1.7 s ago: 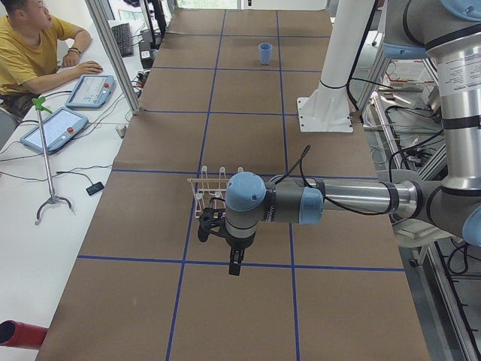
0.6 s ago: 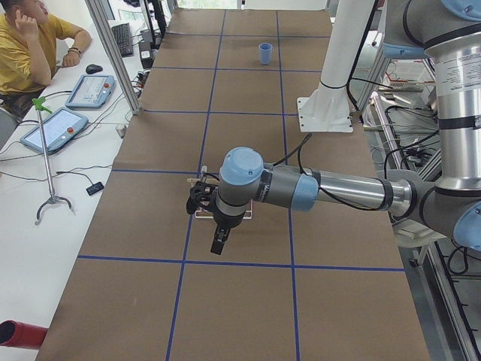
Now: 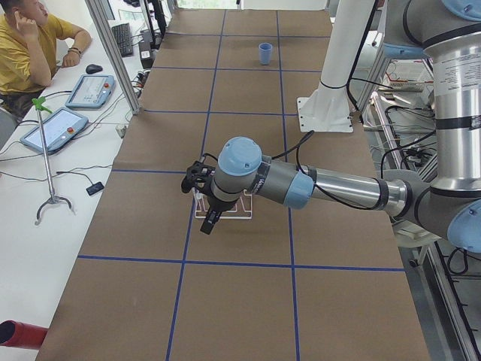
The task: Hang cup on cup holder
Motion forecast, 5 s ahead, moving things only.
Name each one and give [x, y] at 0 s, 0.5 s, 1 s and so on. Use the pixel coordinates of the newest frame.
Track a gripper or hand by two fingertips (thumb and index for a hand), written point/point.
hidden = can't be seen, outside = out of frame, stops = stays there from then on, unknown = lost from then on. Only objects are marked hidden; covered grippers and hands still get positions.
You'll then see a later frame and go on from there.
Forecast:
light blue cup: [265, 53] [265, 53] [265, 53] [265, 53] [265, 53] [265, 53] [265, 53] [265, 53] [265, 53] [264, 52] [258, 45]
human hand on the left: [17, 20]/[17, 11] [16, 20]/[15, 13] [15, 21]/[13, 13] [13, 22]/[11, 13] [12, 23]/[9, 13] [41, 37]/[42, 32] [71, 52]/[74, 51] [96, 65]/[102, 68] stops
robot's left gripper: [206, 226]/[219, 202] [205, 217]/[220, 194] stops
robot's right gripper: [239, 5]/outside [240, 19]/[238, 13] [252, 33]/[249, 26] [260, 42]/[256, 35] [263, 47]/[259, 40] [264, 47]/[260, 40] [264, 47]/[260, 41] [264, 49]/[260, 43] [264, 51]/[262, 47] [264, 50]/[264, 49] [262, 44]/[261, 44]

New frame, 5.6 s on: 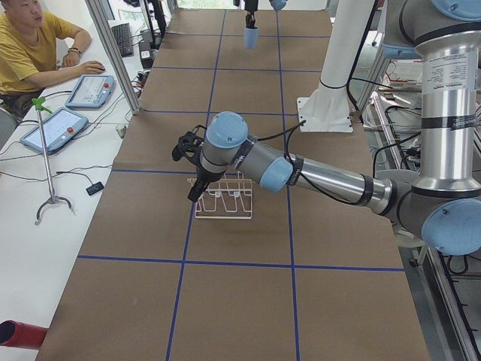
light blue cup: [250, 38] [248, 28] [246, 19] [243, 11] hidden hidden hidden hidden hidden hidden hidden
human hand on the right: [62, 63]/[67, 67] [62, 63]/[67, 67] [62, 63]/[67, 67] [62, 63]/[67, 67] [62, 63]/[67, 67] [71, 58]/[76, 60] [91, 45]/[96, 44] [108, 34]/[115, 31] [115, 33]/[123, 30] [119, 33]/[127, 30] [118, 33]/[126, 30]
robot's left gripper: [194, 197]/[209, 175] [183, 152]/[195, 130] [202, 110]/[207, 87] [227, 81]/[228, 56] [249, 62]/[247, 37] [260, 48]/[255, 24] [267, 41]/[261, 17] [269, 42]/[263, 18] [270, 42]/[264, 19] [271, 40]/[265, 20] [272, 38]/[267, 20]
robot's right gripper: [250, 36]/[249, 35] [238, 28]/[238, 28] [240, 16]/[240, 16] [245, 17]/[245, 17] [258, 21]/[258, 22] [266, 26]/[266, 27] [270, 32]/[270, 33] [269, 35]/[268, 36] stops

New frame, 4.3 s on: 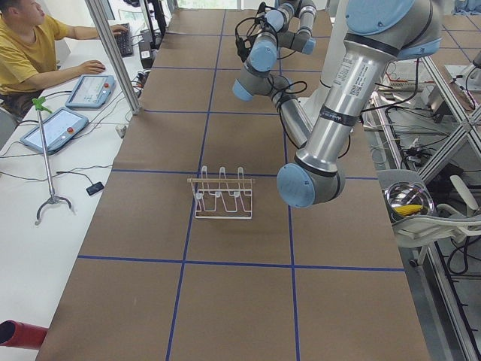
light blue cup: hidden hidden hidden hidden hidden hidden hidden [251, 38] hidden [207, 74] [199, 95]
human hand on the right: [119, 32]/[127, 29] [118, 33]/[127, 30] [118, 34]/[126, 31] [118, 33]/[126, 30] [117, 32]/[126, 28] [117, 32]/[125, 27] [116, 32]/[124, 27] [114, 32]/[122, 28] [110, 33]/[116, 30] [108, 34]/[114, 31] outside
robot's left gripper: [270, 42]/[264, 20] [272, 38]/[267, 20] [272, 38]/[267, 21] [271, 38]/[267, 22] [272, 38]/[267, 21] [267, 39]/[264, 22] [256, 46]/[253, 29] [238, 61]/[238, 43] [220, 72]/[221, 55] [208, 82]/[212, 65] [192, 102]/[198, 87]
robot's right gripper: [266, 35]/[266, 36] [265, 36]/[265, 37] [266, 36]/[265, 37] [269, 25]/[265, 35] [271, 20]/[263, 39] [262, 22]/[255, 38] [238, 25]/[235, 35] [222, 17]/[224, 21] [225, 15]/[225, 11] [235, 6]/outside [243, 1]/outside

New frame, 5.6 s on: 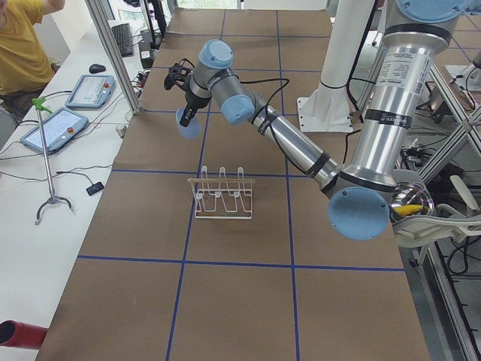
light blue cup: [188, 123] [196, 148] [200, 155] [204, 160] [208, 165] [209, 168] [209, 172] [208, 176] [208, 178] [208, 178] hidden
human hand on the left: outside outside outside outside [4, 8]/[8, 1] [5, 8]/[9, 1] [4, 8]/[8, 1] [3, 8]/[7, 1] [3, 8]/[6, 1] [2, 9]/[5, 2] [25, 24]/[29, 22]
robot's left gripper: [182, 137]/[190, 125] [193, 151]/[200, 140] [197, 156]/[204, 145] [198, 161]/[205, 150] [204, 166]/[210, 155] [206, 168]/[212, 158] [207, 170]/[214, 159] [206, 171]/[215, 156] [199, 178]/[209, 163] [185, 197]/[197, 179] [184, 240]/[197, 217]

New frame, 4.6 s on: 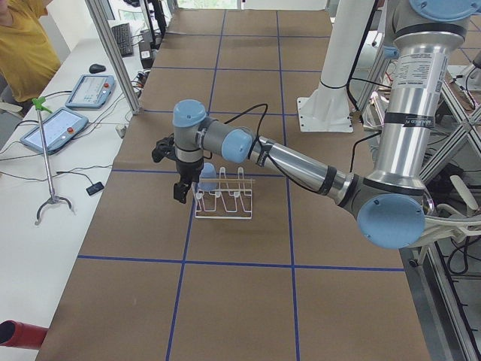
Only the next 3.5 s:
human hand on the left: [2, 9]/[5, 2] [28, 27]/[33, 25] [54, 45]/[60, 48] [70, 56]/[77, 62] [73, 59]/[80, 64] [76, 61]/[83, 66] [67, 52]/[73, 53] [56, 40]/[61, 37]
robot's left gripper: [183, 203]/[195, 184] [187, 245]/[200, 221] [205, 264]/[214, 237] [210, 265]/[219, 238] stops

